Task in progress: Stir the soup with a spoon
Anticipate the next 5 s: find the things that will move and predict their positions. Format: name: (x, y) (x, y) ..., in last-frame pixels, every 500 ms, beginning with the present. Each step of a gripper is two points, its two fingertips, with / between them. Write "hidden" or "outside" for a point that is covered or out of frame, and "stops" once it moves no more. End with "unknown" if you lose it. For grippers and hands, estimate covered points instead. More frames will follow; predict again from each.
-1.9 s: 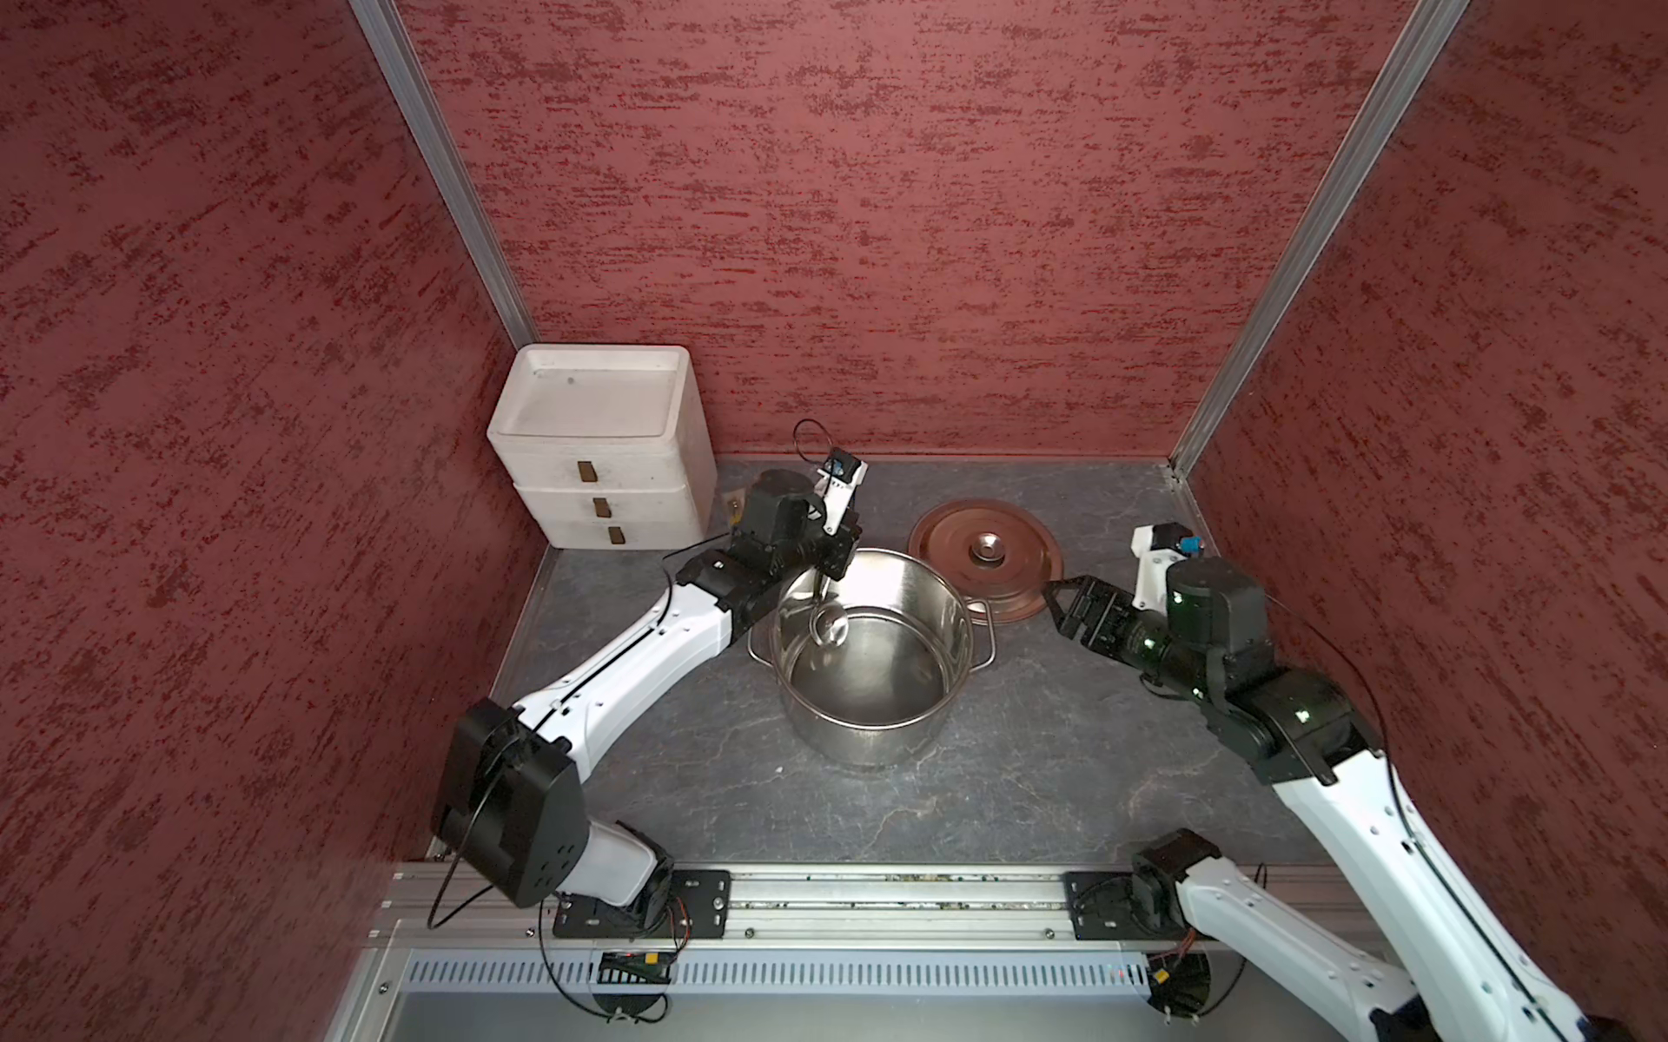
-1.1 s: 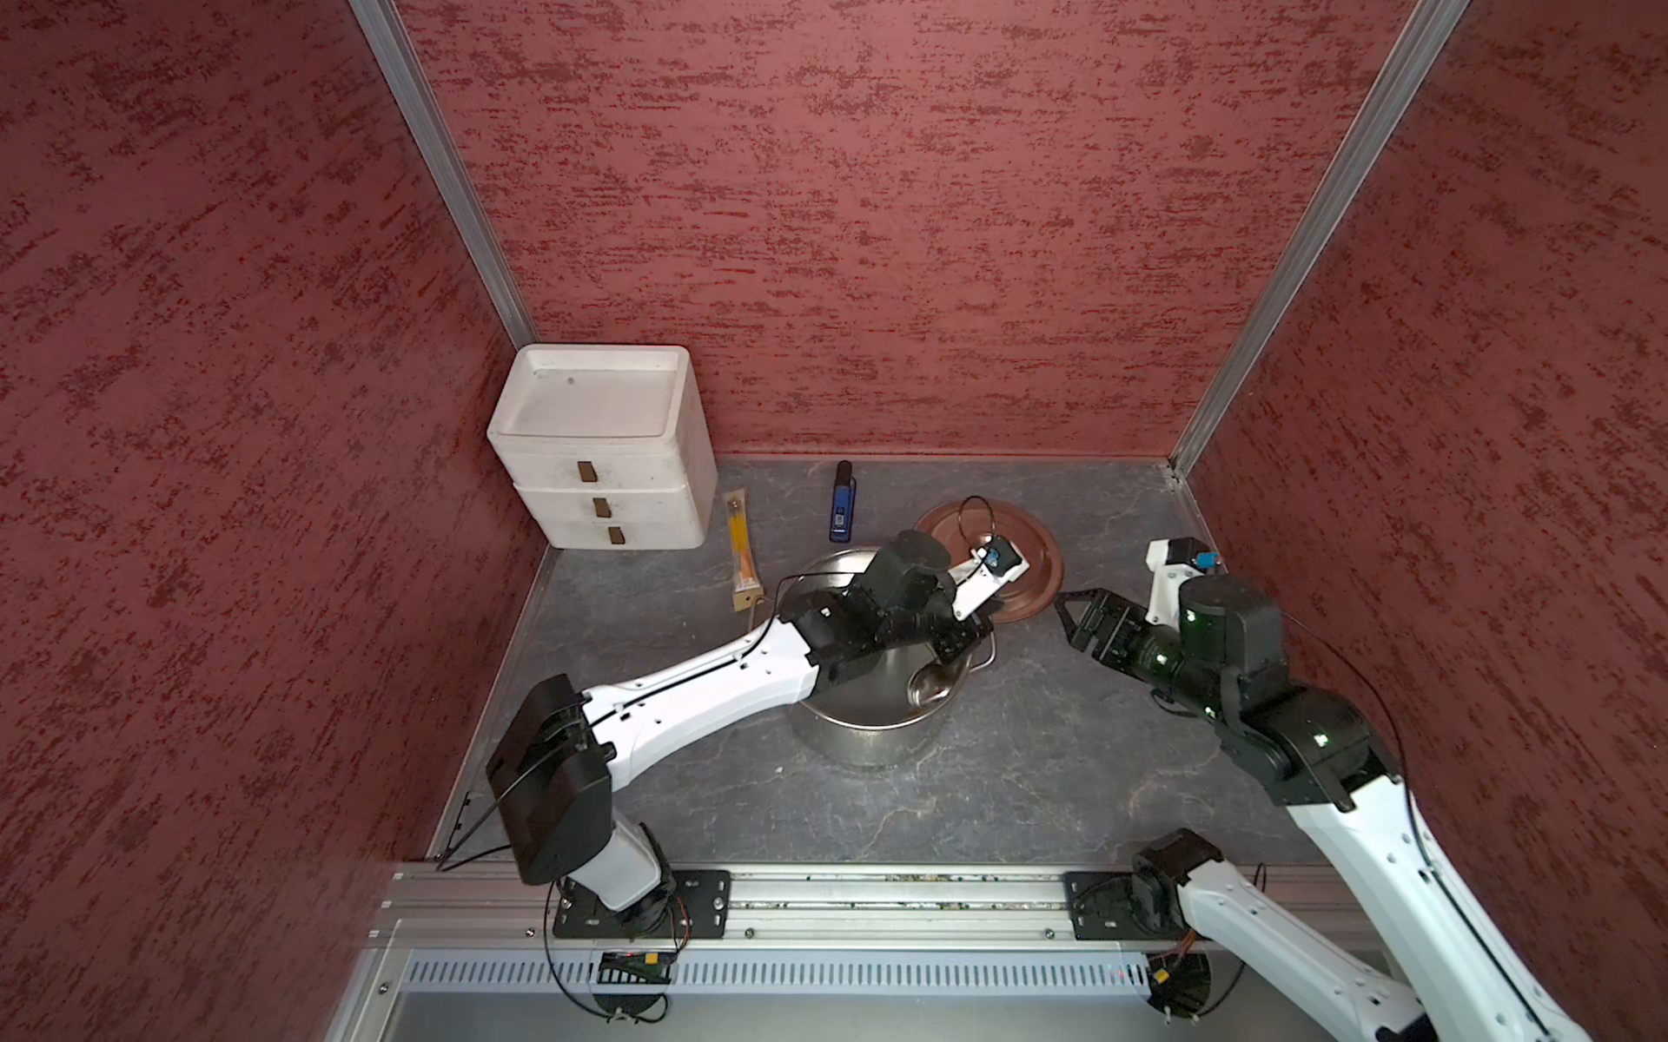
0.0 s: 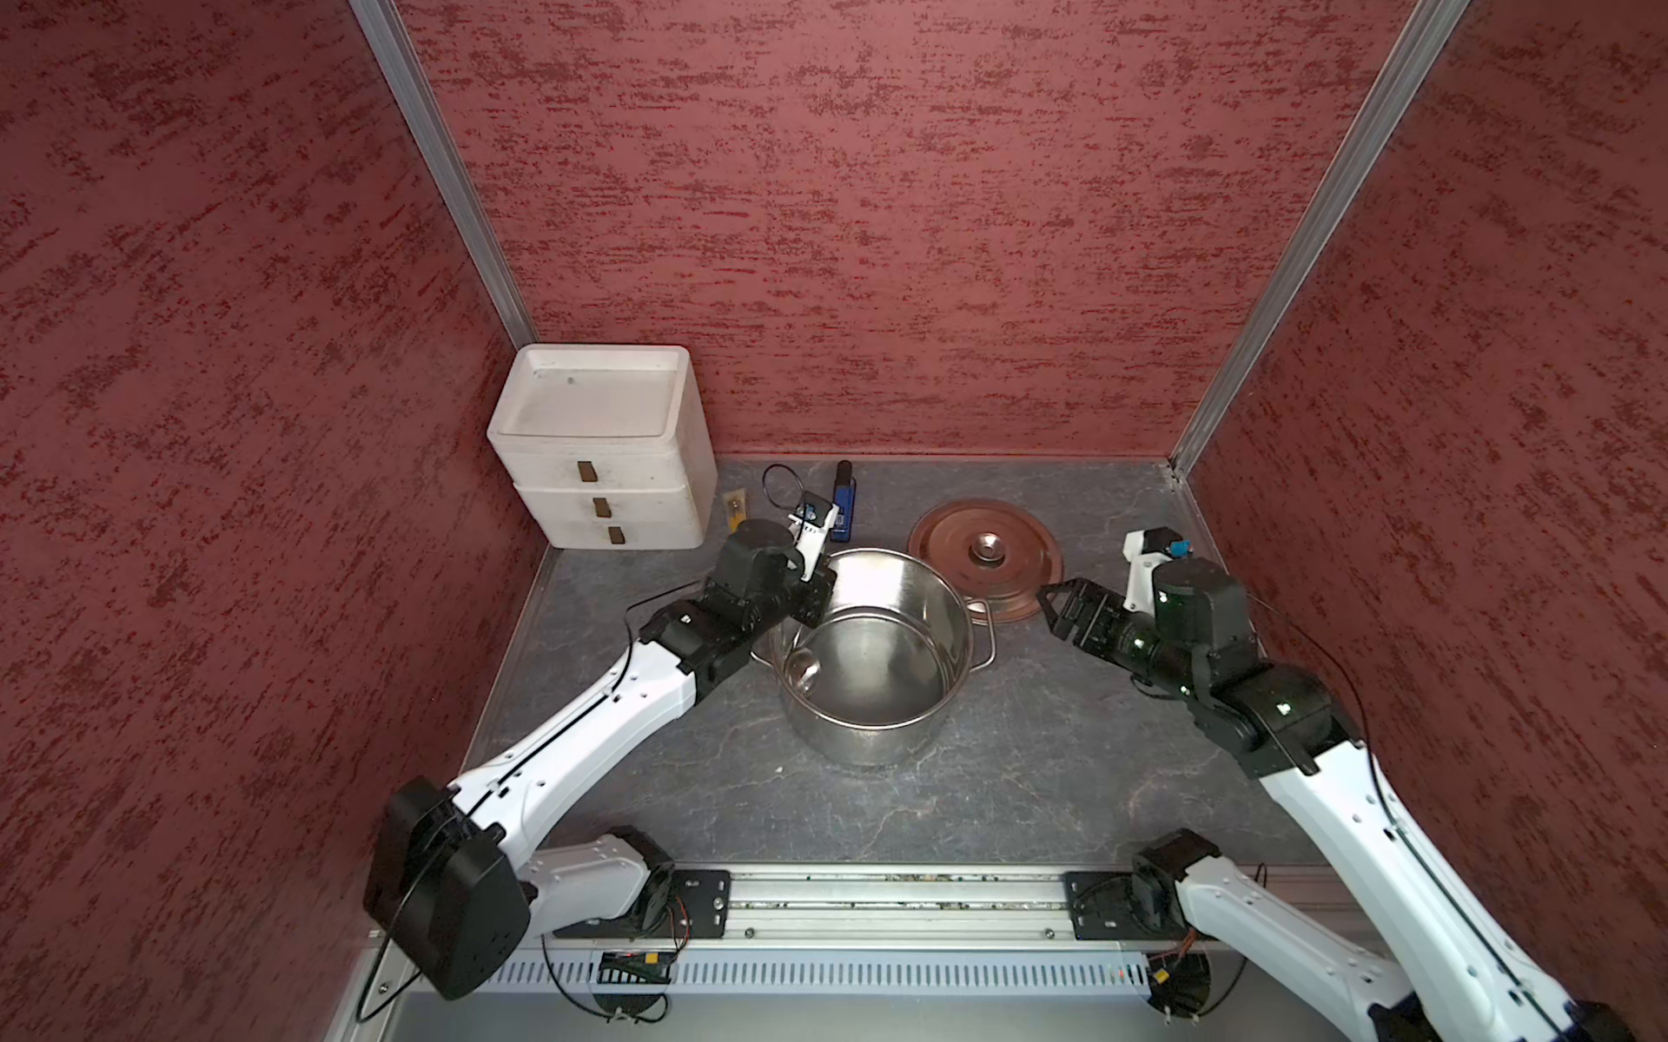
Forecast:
steel ladle: (808, 638) (865, 586) (920, 636) (895, 684) (813, 649) (847, 590) (932, 620) (924, 691) (833, 663) (837, 620) (908, 603)
robot's left gripper: (826, 559)/(828, 560) (894, 510)/(896, 512) (994, 570)/(995, 572) (956, 636)/(958, 638) (826, 567)/(828, 569) (876, 508)/(878, 510) (989, 554)/(990, 556) (988, 643)/(990, 646) (862, 588)/(864, 589) (857, 534)/(859, 536) (968, 543)/(970, 546)
robot's right gripper: (1040, 592)/(1087, 614) (1054, 598)/(1102, 620) (1059, 598)/(1112, 623) (1050, 591)/(1107, 618) (1042, 585)/(1100, 611) (1048, 582)/(1106, 608) (1056, 585)/(1115, 611) (1055, 585)/(1113, 613) (1052, 583)/(1108, 611) (1054, 583)/(1110, 612) (1065, 588)/(1122, 617)

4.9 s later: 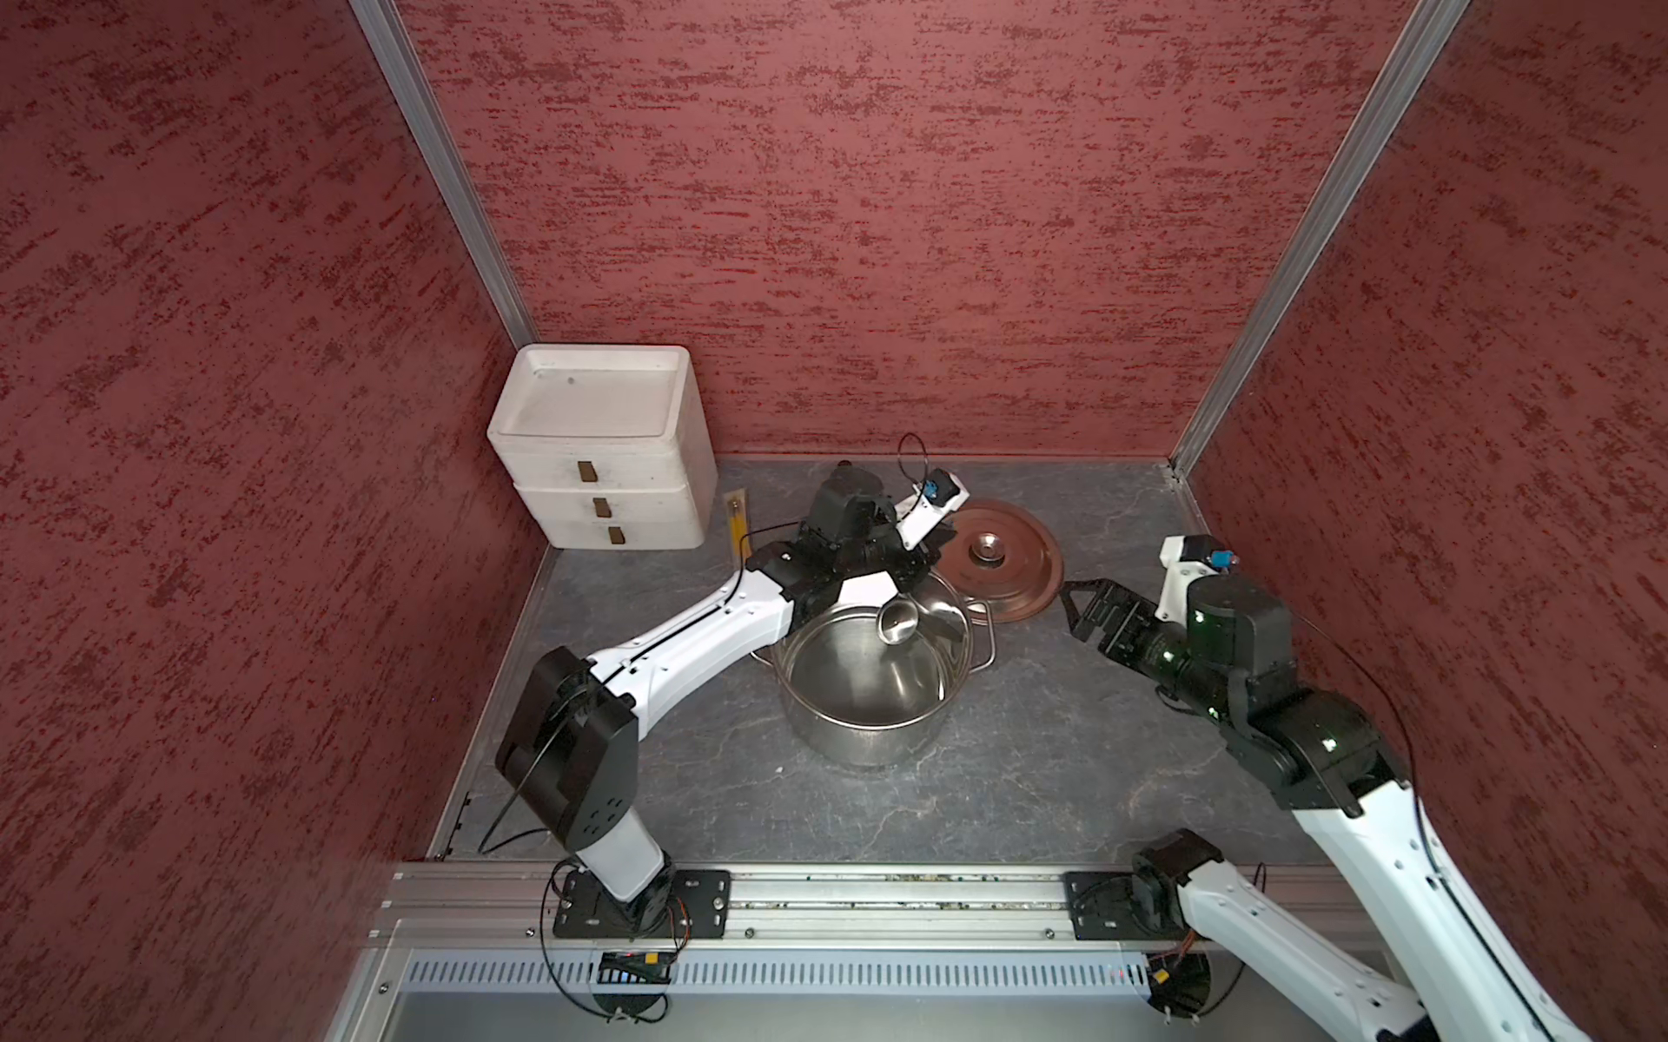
steel ladle: (904, 591) (933, 675) (847, 696) (824, 636) (874, 612) (919, 636) (894, 703) (810, 669) (837, 602) (909, 631) (896, 679)
robot's left gripper: (952, 531)/(954, 533) (1001, 634)/(1002, 637) (898, 638)/(900, 641) (847, 559)/(849, 560) (907, 521)/(909, 523) (990, 579)/(991, 582) (958, 653)/(960, 656) (846, 596)/(848, 599) (875, 531)/(877, 533) (965, 564)/(966, 566) (982, 644)/(983, 647)

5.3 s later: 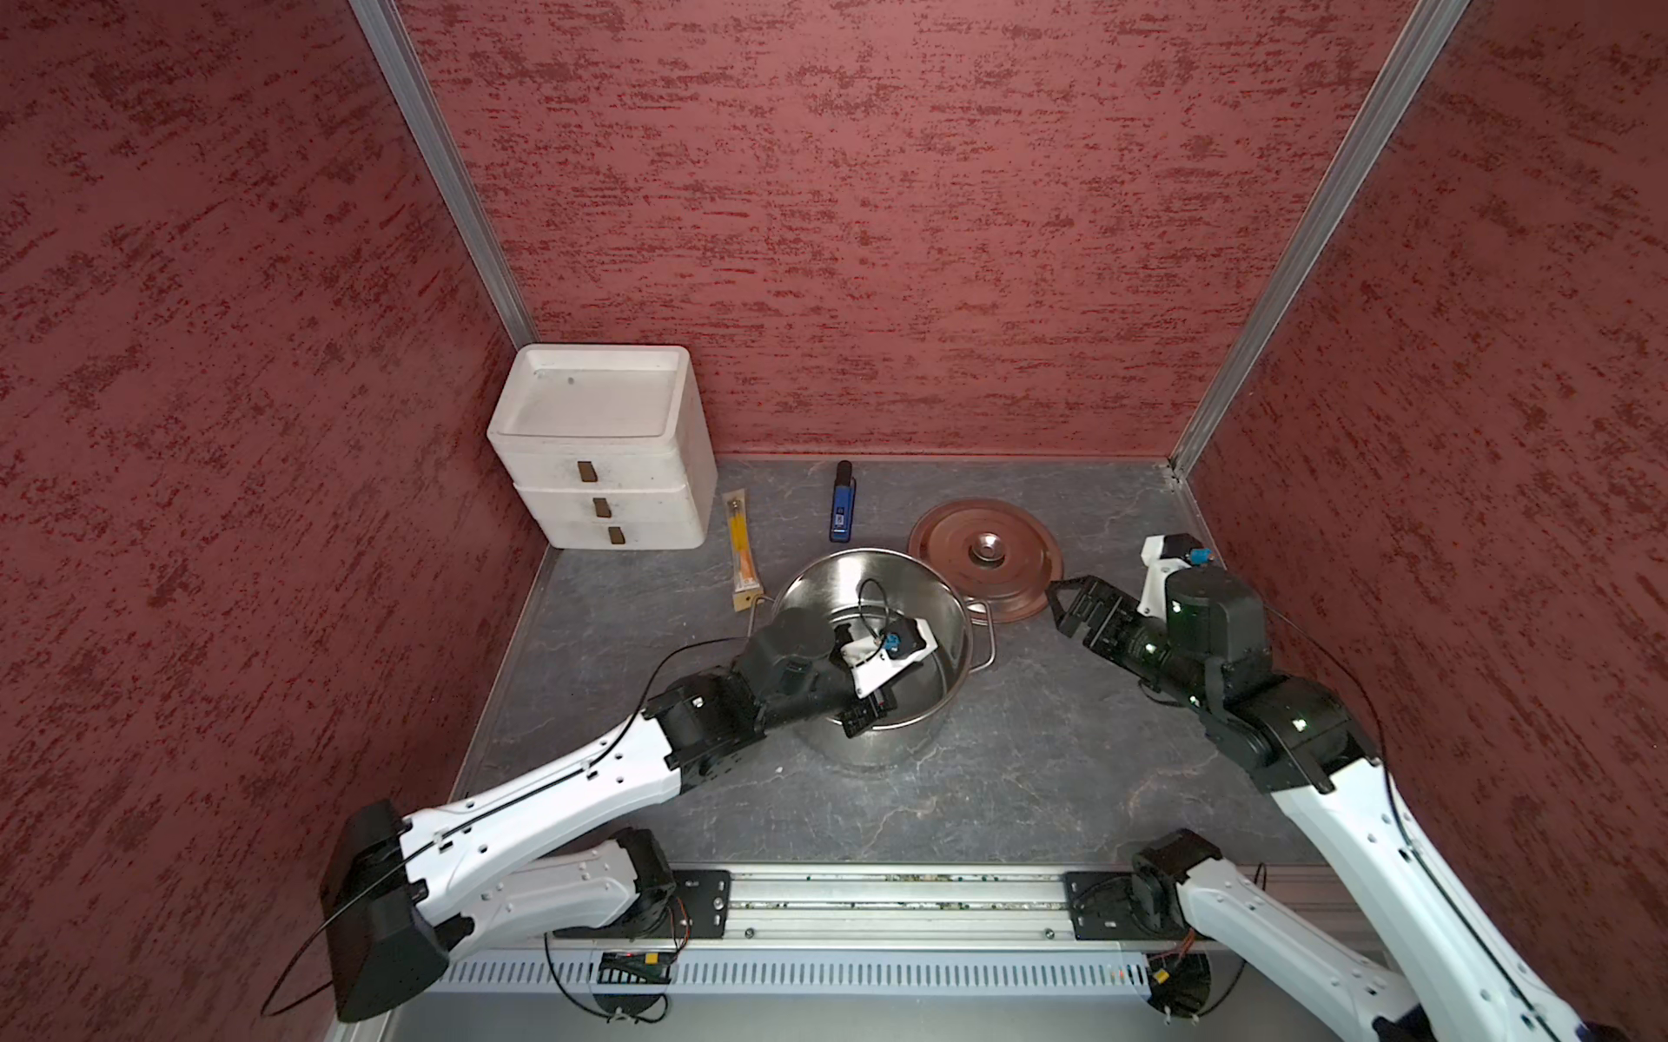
steel ladle: (863, 714) (815, 657) (853, 607) (916, 622) (909, 675) (844, 677) (824, 627) (874, 602) (926, 637) (912, 689) (837, 671)
robot's left gripper: (918, 661)/(919, 663) (838, 590)/(840, 591) (879, 520)/(881, 521) (973, 557)/(974, 559) (987, 647)/(988, 650) (863, 613)/(865, 616) (855, 545)/(857, 547) (919, 528)/(920, 530) (998, 579)/(999, 581) (980, 664)/(981, 667) (873, 605)/(875, 607)

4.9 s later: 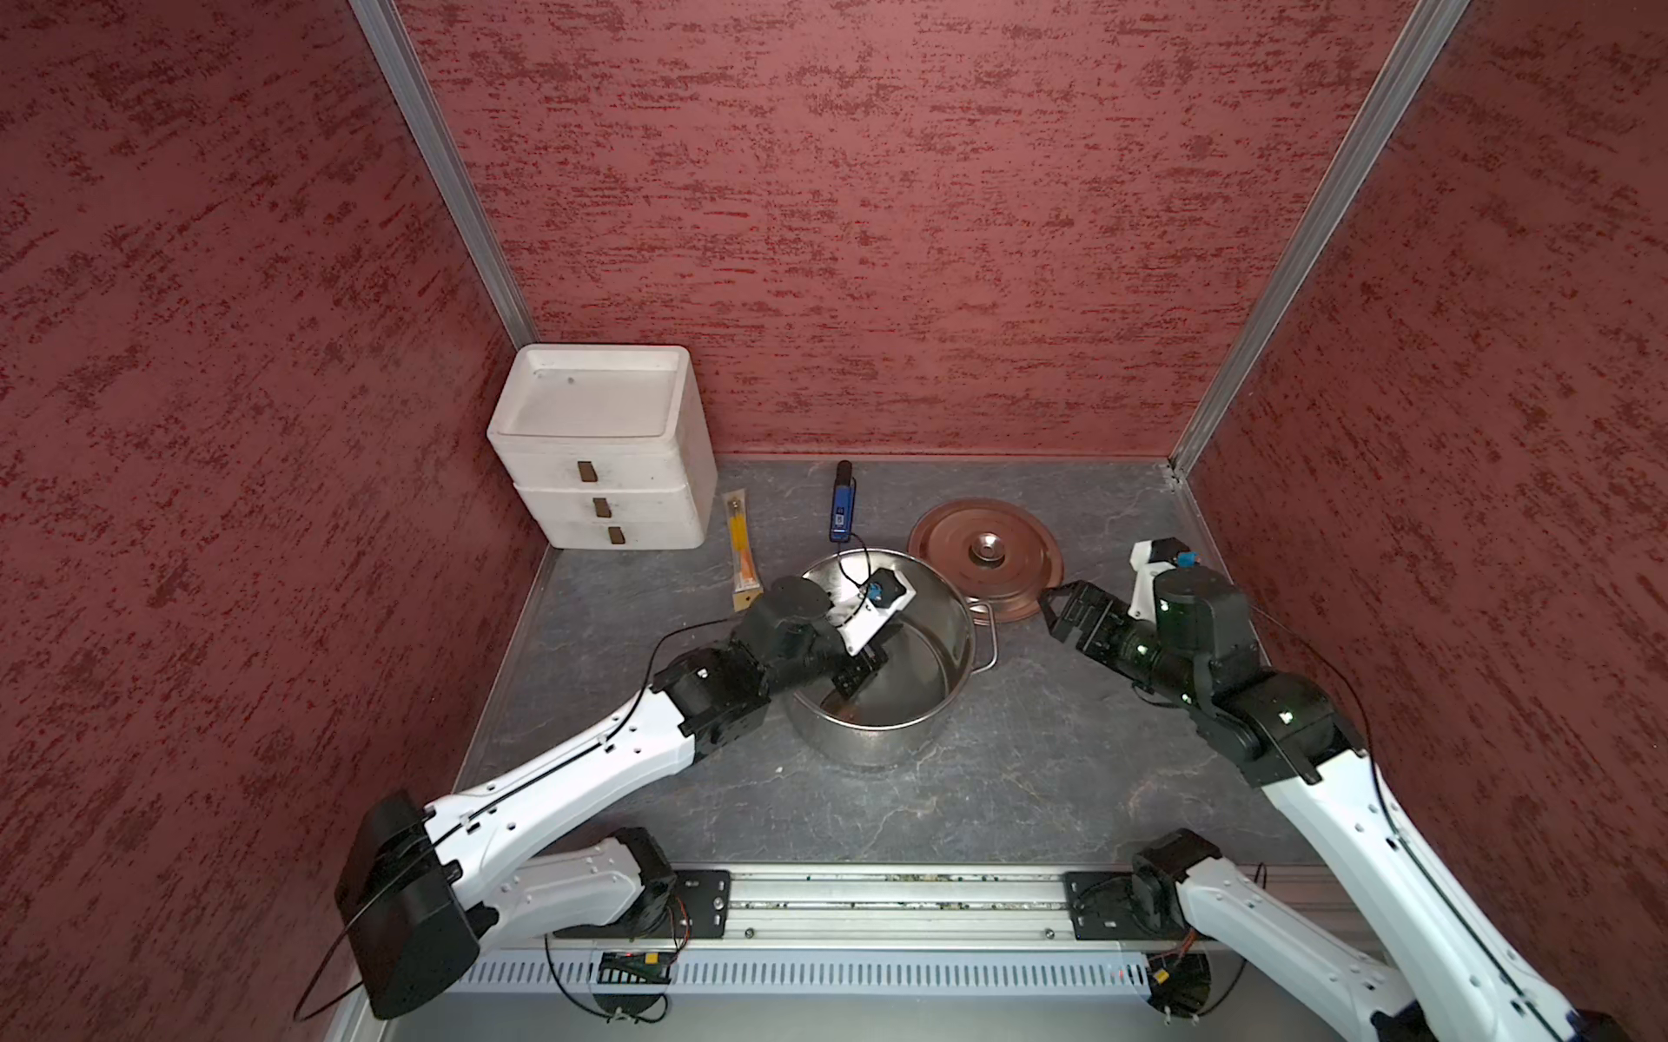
steel ladle: (847, 685) (820, 630) (887, 618) (927, 669) (874, 691) (819, 651) (856, 603) (920, 627) (929, 597) (902, 550) (904, 550)
robot's left gripper: (899, 626)/(900, 628) (854, 557)/(856, 559) (948, 540)/(949, 542) (1008, 635)/(1009, 638) (912, 658)/(913, 660) (855, 579)/(857, 581) (897, 527)/(899, 529) (987, 593)/(988, 596) (976, 640)/(976, 643) (952, 615)/(952, 617) (959, 620)/(959, 622)
robot's right gripper: (1041, 595)/(1095, 625) (1042, 594)/(1096, 624) (1054, 594)/(1108, 624) (1057, 599)/(1110, 630) (1043, 598)/(1096, 629) (1041, 596)/(1094, 626) (1053, 598)/(1106, 629) (1049, 570)/(1103, 600) (949, 521)/(990, 548) (923, 533)/(936, 576) (884, 536)/(888, 556)

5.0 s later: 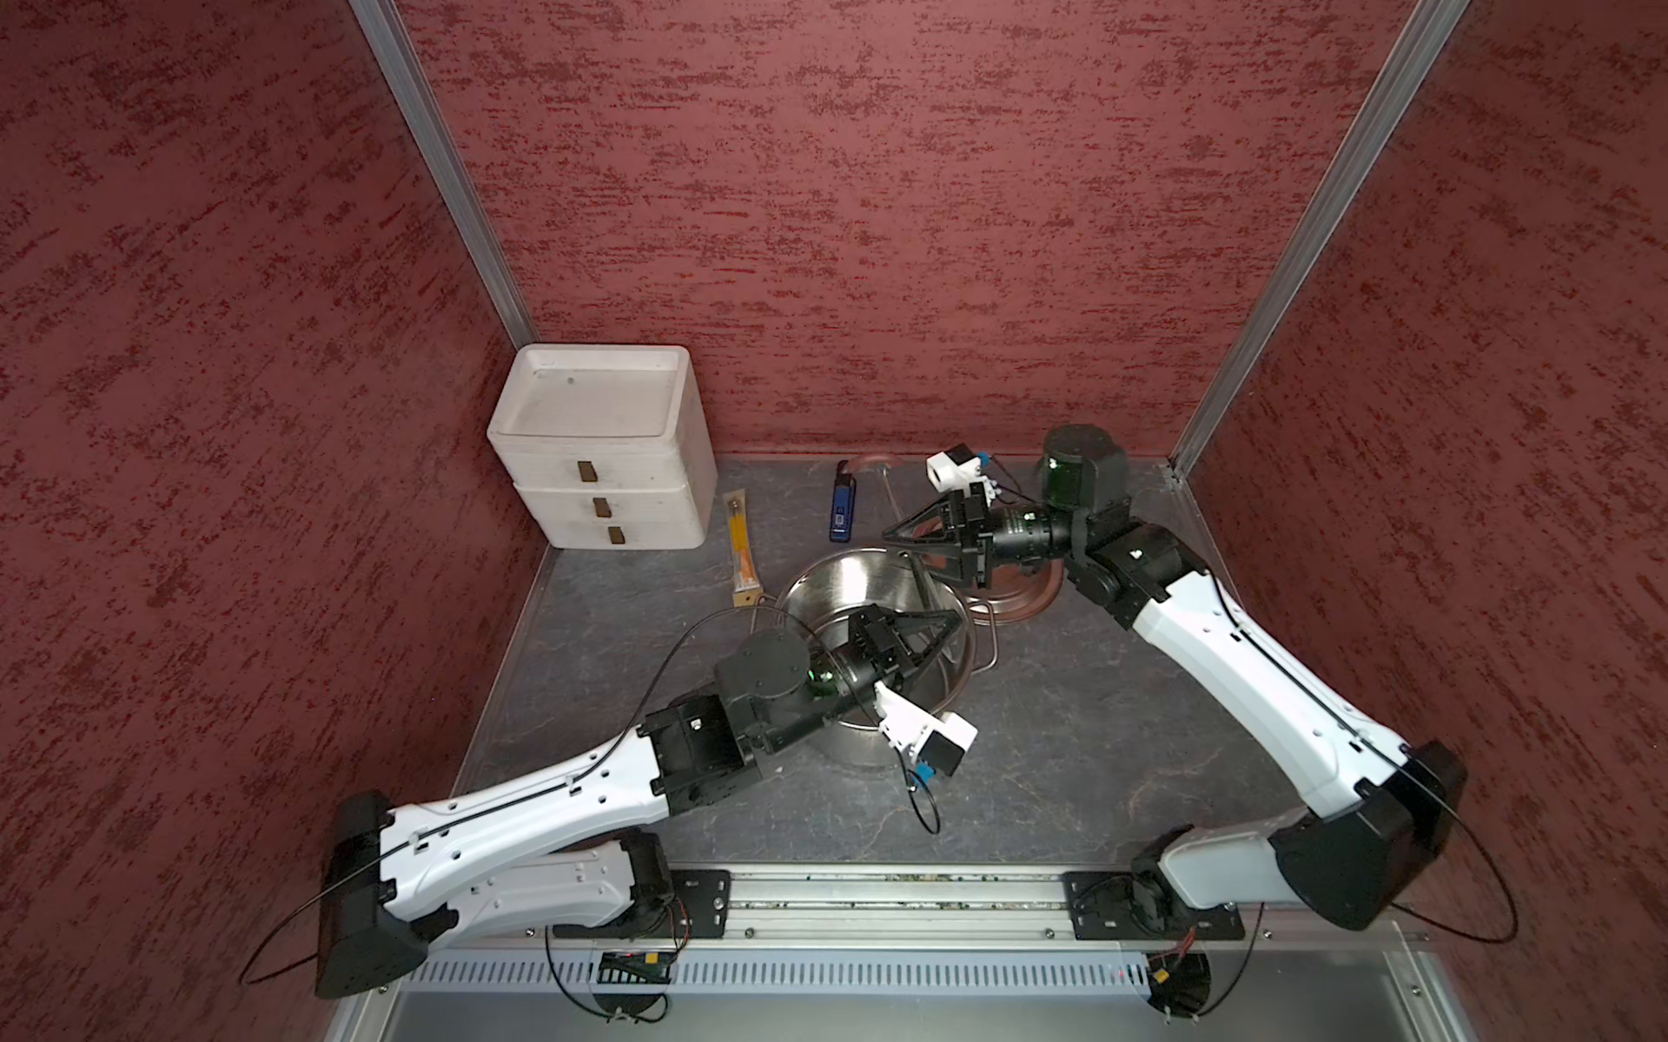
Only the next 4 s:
steel ladle: (904, 550) (982, 521) (1063, 577) (1067, 650) stops
robot's left gripper: (959, 620)/(959, 622) (901, 543)/(926, 609) (641, 474)/(719, 469) (602, 586)/(668, 554) (598, 610)/(664, 581) (621, 605)/(685, 590) (653, 588)/(713, 584) stops
robot's right gripper: (884, 536)/(888, 556) (908, 531)/(909, 533) (1073, 576)/(1074, 578) (1044, 644)/(1044, 645) (1045, 643)/(1056, 661) (1108, 614)/(1157, 651) (1113, 592)/(1175, 606) (1072, 587)/(1129, 590) (1055, 582)/(1114, 582)

